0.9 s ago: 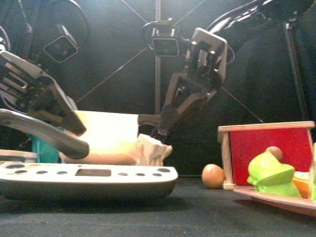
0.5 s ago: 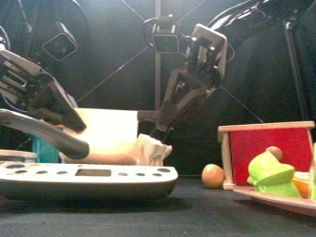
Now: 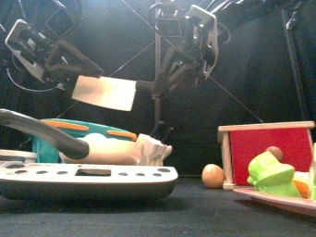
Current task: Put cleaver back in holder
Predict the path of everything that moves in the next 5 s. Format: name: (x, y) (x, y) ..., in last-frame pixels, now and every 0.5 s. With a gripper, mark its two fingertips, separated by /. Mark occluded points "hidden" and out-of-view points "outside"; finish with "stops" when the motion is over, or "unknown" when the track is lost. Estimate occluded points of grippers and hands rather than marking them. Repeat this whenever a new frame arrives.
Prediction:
cleaver with black handle: (112, 93) (143, 90) (160, 89) (160, 94) (167, 114) (167, 121) (165, 123) (162, 126) (157, 125) (153, 126) (153, 128)
left gripper: (103, 72)/(99, 77) (99, 41)/(103, 52) (88, 39)/(91, 49) (86, 43)/(90, 52) (85, 46)/(89, 56) (84, 48)/(88, 57) (84, 49)/(88, 59) (83, 50)/(87, 60) stops
right gripper: (157, 96)/(154, 93) (177, 87)/(174, 83) (181, 78)/(186, 78) (180, 80)/(184, 80) (183, 98)/(188, 99) (182, 103)/(187, 104) (180, 106)/(185, 107) (177, 107)/(182, 108) (170, 105)/(176, 106) (164, 105)/(171, 106) (161, 108)/(170, 108)

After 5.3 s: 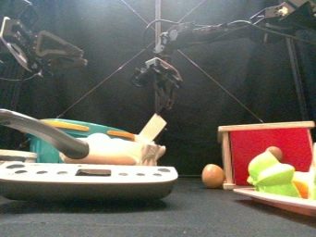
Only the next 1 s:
cleaver with black handle: (152, 129) (146, 139) (141, 147)

